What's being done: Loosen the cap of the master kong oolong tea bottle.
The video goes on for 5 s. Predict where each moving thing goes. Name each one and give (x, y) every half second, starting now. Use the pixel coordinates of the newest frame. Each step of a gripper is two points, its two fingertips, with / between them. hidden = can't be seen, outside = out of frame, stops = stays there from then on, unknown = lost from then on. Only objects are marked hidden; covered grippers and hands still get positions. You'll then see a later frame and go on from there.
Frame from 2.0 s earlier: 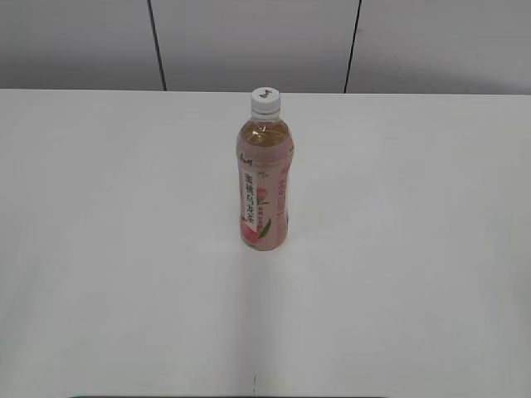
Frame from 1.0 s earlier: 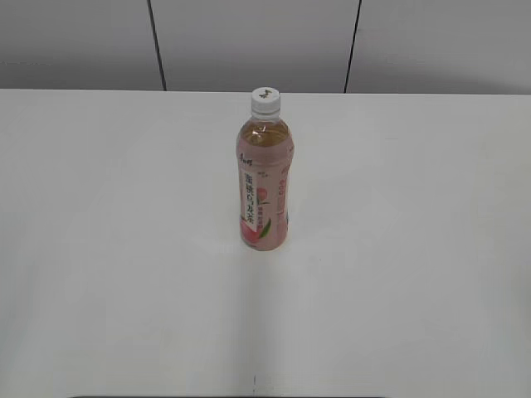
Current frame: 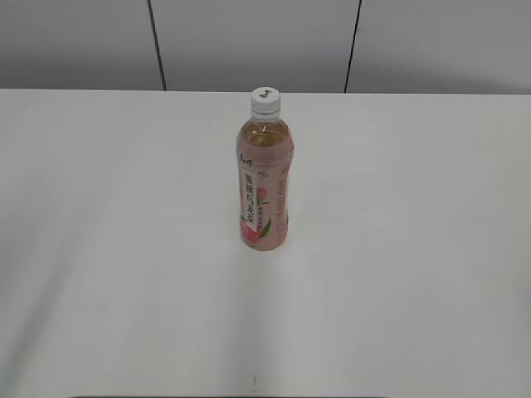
robot's left gripper: outside outside outside/(12, 190) outside/(5, 187) (33, 164)/(77, 181) (116, 161)/(157, 188) (194, 209)/(225, 235) (237, 178)/(266, 203) (267, 155)/(295, 179) (272, 160)/(291, 176) (277, 164)/(295, 182)

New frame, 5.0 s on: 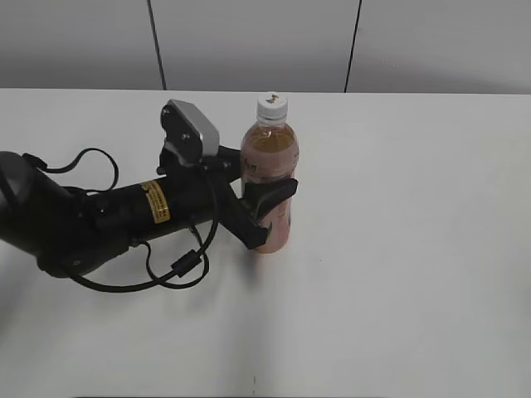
pink oolong tea bottle: (269, 180) (258, 182) (248, 185) (242, 186) (251, 178) (251, 178) (251, 177) (251, 177) (251, 177) (250, 176) (249, 173)
white bottle cap: (272, 105) (276, 113) (280, 121) (285, 127) (294, 120) (294, 120) (293, 119) (293, 120) (294, 121) (290, 117) (281, 109)
robot's left gripper: (277, 164)/(295, 182) (267, 161)/(285, 181) (260, 164)/(275, 189) (257, 169)/(270, 196) (263, 163)/(277, 191) (263, 163)/(277, 190) (264, 162)/(278, 190) (264, 162)/(278, 190) (264, 162)/(278, 189) stops
robot's right gripper: outside outside (525, 106)/outside (336, 98)/(370, 111) (285, 93)/(319, 107) (282, 104)/(316, 119) (271, 109)/(305, 124) (271, 120)/(304, 134) (277, 122)/(301, 131) (282, 129)/(301, 127) (282, 123)/(287, 108)

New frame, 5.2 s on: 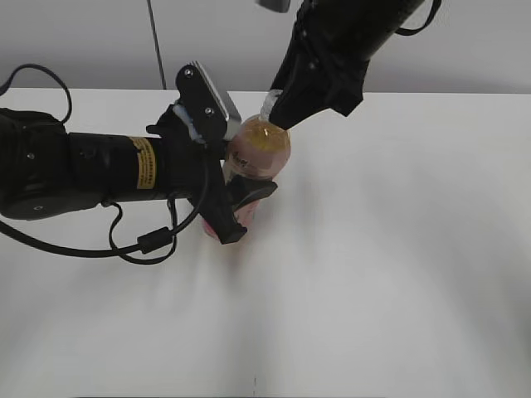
white bottle cap: (277, 105) (280, 110) (285, 108) (288, 108) (289, 111) (289, 111) (289, 111) (289, 111) (291, 113) (289, 109) (291, 107)
robot's right gripper: (278, 120)/(276, 100) (288, 121)/(267, 102) (290, 118)/(267, 104) (297, 115)/(267, 96) (312, 123)/(270, 76) (286, 36)/(331, 34) (292, 62)/(347, 90) (266, 95)/(311, 121) (274, 112)/(299, 125) (280, 123)/(291, 114) (297, 127)/(278, 106)

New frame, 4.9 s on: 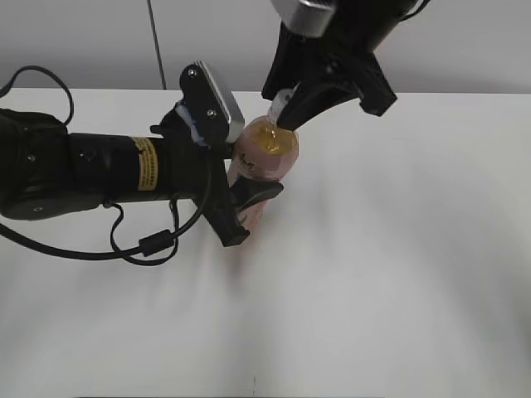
pink oolong tea bottle: (256, 170) (263, 161) (268, 151) (266, 139) (264, 121) (263, 138) (263, 170) (263, 174) (267, 176) stops
white bottle cap: (286, 104) (298, 93) (300, 77) (320, 60) (356, 37) (401, 105) (394, 187) (385, 216) (380, 221) stops
robot's left gripper: (269, 155)/(283, 182) (271, 150)/(287, 176) (277, 141)/(293, 168) (272, 149)/(287, 176) (269, 114)/(290, 134) (267, 121)/(289, 136) (268, 153)/(288, 167) (269, 158)/(289, 172) (269, 155)/(294, 172) (254, 169)/(284, 190) (135, 132)/(172, 141)
robot's right gripper: (286, 124)/(273, 101) (304, 111)/(281, 93) (306, 97)/(283, 77) (298, 82)/(277, 59) (335, 26)/(338, 5) (392, 129)/(405, 119) (380, 211)/(392, 203) (376, 219)/(389, 212) (366, 222)/(395, 209) (371, 214)/(401, 201) (382, 199)/(415, 188)

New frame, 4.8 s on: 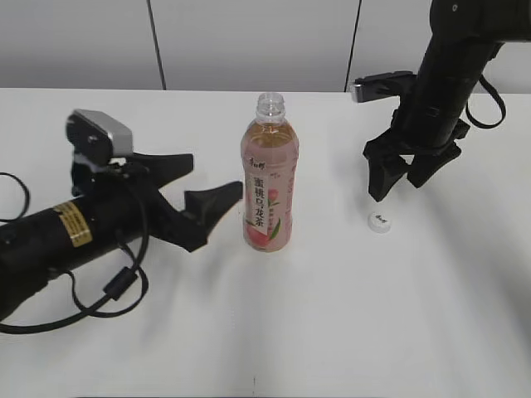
robot's left gripper: (203, 165)/(235, 183) (36, 133)/(77, 133) outside/(26, 135) outside outside outside outside stops
robot's right gripper: (381, 200)/(412, 188) (383, 201)/(416, 189) (374, 200)/(408, 191) (372, 203)/(406, 197) (376, 182)/(411, 176) (408, 210)/(443, 203) (460, 177)/(501, 167) outside outside stops

